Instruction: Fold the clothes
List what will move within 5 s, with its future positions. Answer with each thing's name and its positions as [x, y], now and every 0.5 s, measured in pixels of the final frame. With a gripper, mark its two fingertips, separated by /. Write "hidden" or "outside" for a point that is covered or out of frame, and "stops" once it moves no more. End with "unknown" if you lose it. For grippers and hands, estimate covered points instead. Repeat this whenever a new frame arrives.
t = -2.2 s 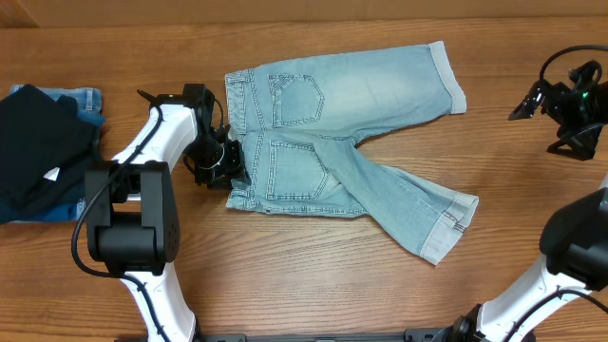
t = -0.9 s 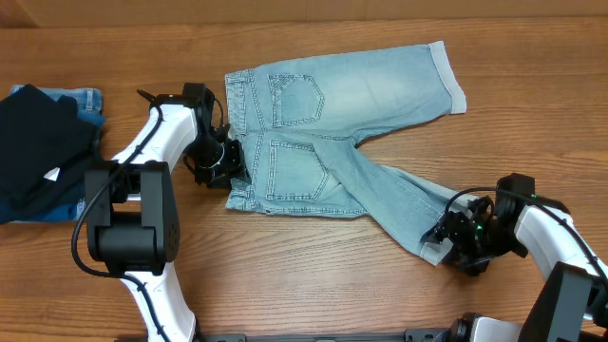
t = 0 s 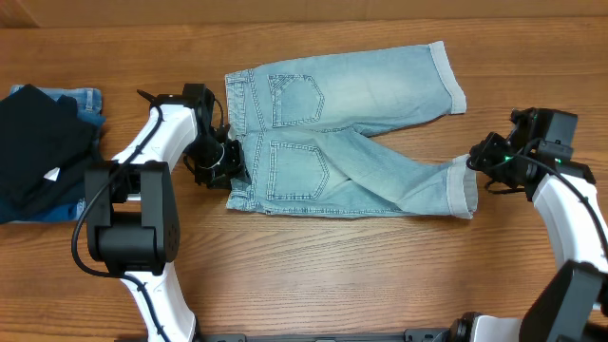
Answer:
light blue denim shorts: [340, 133] [340, 133] [349, 132] [347, 133] [346, 133] [346, 133] [346, 134] [353, 136] [361, 139] [367, 141] [367, 141]
robot's left gripper: [236, 186]/[250, 180] [236, 187]/[250, 181] [236, 188]/[250, 182] [235, 189]/[249, 183] [235, 187]/[249, 181] [235, 187]/[249, 181] [235, 186]/[249, 180] [235, 184]/[249, 178] [235, 185]/[249, 179] [236, 200]/[255, 193] [274, 218]/[280, 216]
robot's right gripper: [469, 152]/[474, 155] [454, 163]/[457, 165] [486, 121]/[490, 124] [473, 182]/[503, 203] [448, 189]/[474, 201] [462, 217]/[467, 221] [466, 197]/[489, 214] [449, 207]/[451, 209] [504, 201]/[515, 215] [493, 205]/[515, 233] [493, 207]/[514, 233]

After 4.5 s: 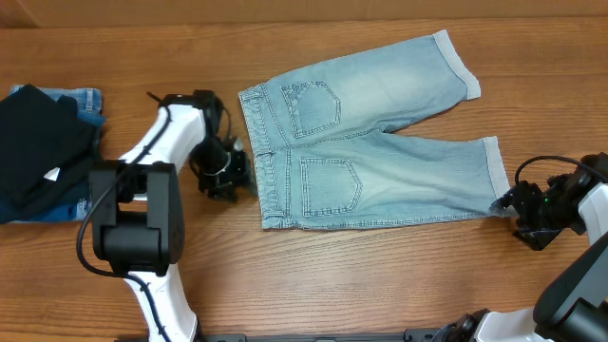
light blue denim shorts: [367, 141] [367, 141] [345, 141] [340, 138] [340, 137] [342, 131] [345, 132] [346, 133] [345, 134] [334, 141] [332, 146]
robot's left gripper: [236, 200]/[255, 193] [274, 218]/[280, 216] [229, 196]/[230, 195] [239, 198]/[240, 197] [239, 198]/[240, 198] [241, 199]/[242, 198] [241, 198]/[242, 198] [240, 197]/[241, 197] [240, 201]/[241, 201] [226, 185]/[227, 185] [208, 187]/[213, 185]
robot's right gripper: [493, 205]/[515, 233] [493, 207]/[514, 233] [468, 210]/[485, 232] [450, 194]/[458, 200] [463, 171]/[463, 171] [441, 144]/[443, 145] [488, 172]/[504, 187] [466, 205]/[475, 213] [465, 213]/[465, 213] [481, 204]/[481, 204] [490, 166]/[490, 166]

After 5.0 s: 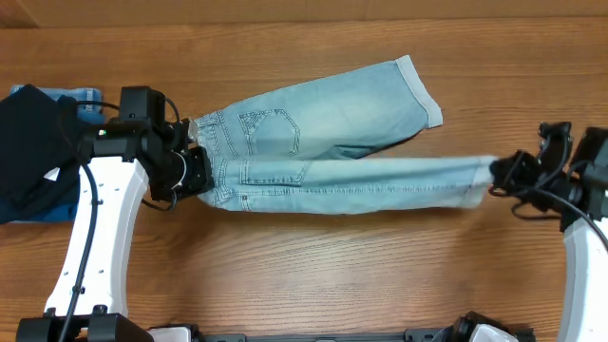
light blue denim shorts: [332, 146] [324, 141] [316, 136] [308, 131] stops
robot's left gripper: [208, 187]/[213, 185] [205, 164]/[208, 163] [190, 121]/[193, 119] [193, 131]/[196, 130] [194, 131]/[197, 130] [194, 132]/[197, 130] [195, 135]/[198, 133] [195, 136]/[198, 134] [196, 136]/[197, 136] [191, 149]/[192, 148] [185, 157]/[186, 156]
robot's right gripper: [490, 166]/[490, 166] [456, 95]/[457, 95] [435, 76]/[439, 77] [405, 121]/[420, 123] [405, 106]/[420, 107] [402, 117]/[406, 117] [397, 118]/[405, 117] [377, 119]/[399, 119] [384, 118]/[384, 118] [407, 108]/[407, 108] [424, 120]/[425, 120]

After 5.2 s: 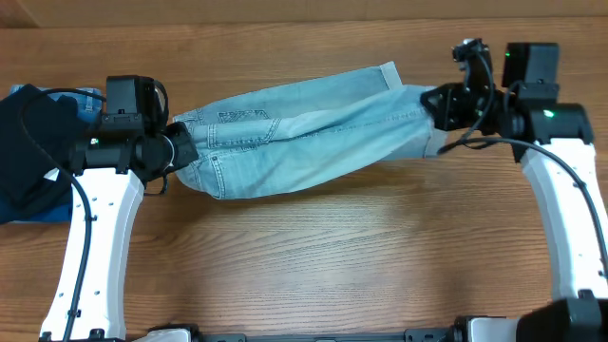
light blue denim shorts: [303, 134] [294, 133] [292, 131] [293, 131] [294, 131] [295, 131] [273, 128] [261, 125] stops
robot's left gripper: [179, 153]/[181, 153] [182, 142]/[183, 141] [169, 118]/[183, 110] [189, 135]/[209, 129] [178, 149]/[200, 144] [189, 159]/[208, 155] [178, 118]/[179, 118] [156, 117]/[158, 116] [138, 104]/[157, 93] [181, 108]/[200, 102] [194, 146]/[212, 141]
robot's right gripper: [419, 100]/[419, 100] [396, 84]/[396, 84] [370, 80]/[399, 76] [400, 97]/[431, 104] [409, 123]/[447, 129] [411, 126]/[449, 133] [411, 127]/[449, 133] [411, 127]/[449, 133] [375, 106]/[401, 96] [356, 117]/[381, 108] [350, 102]/[384, 90]

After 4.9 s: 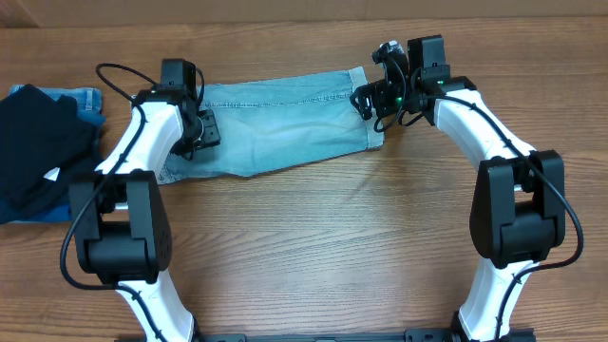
light blue denim shorts: [263, 124] [263, 124] [265, 123] [268, 120] [271, 122] [274, 125] [286, 138] [298, 150] [298, 151] [298, 151] [310, 153]
robot's left gripper: [193, 145]/[212, 139] [194, 147]/[212, 141] [195, 147]/[211, 142] [187, 133]/[204, 128] [184, 125]/[204, 119] [185, 136]/[207, 131] [188, 154]/[218, 148] [199, 163]/[228, 158] [185, 129]/[219, 122] [170, 149]/[204, 143] [209, 165]/[213, 165]
robot's right gripper: [351, 102]/[385, 90] [343, 95]/[371, 86] [352, 94]/[352, 94] [369, 50]/[378, 49] [358, 97]/[373, 95] [367, 133]/[387, 130] [395, 160]/[410, 160] [428, 168]/[442, 171] [435, 168]/[450, 171] stops

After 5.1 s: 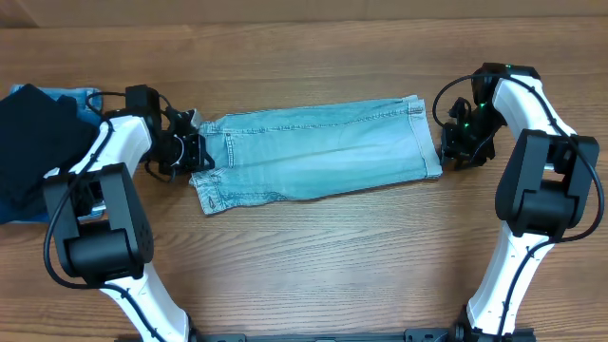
light blue denim shorts: [313, 153] [248, 139] [217, 127] [253, 120] [305, 117] [295, 118] [288, 121] [285, 121] [284, 121] [299, 120] [380, 111]
robot's left gripper: [211, 166]/[213, 166] [109, 135]/[110, 135] [114, 121]/[116, 121] [198, 89]/[200, 89] [230, 86]/[232, 86] [218, 106]/[222, 106] [140, 117]/[188, 117] [185, 112]/[207, 110] [186, 118]/[210, 116] [186, 120]/[210, 119] [185, 123]/[210, 122]
robot's right gripper: [438, 166]/[454, 169] [445, 158]/[460, 161] [444, 158]/[459, 161] [436, 159]/[451, 162] [410, 152]/[426, 155] [377, 127]/[397, 131] [378, 127]/[397, 130] [381, 126]/[407, 131] [376, 136]/[400, 143] [377, 138]/[378, 138] [503, 146]/[504, 147]

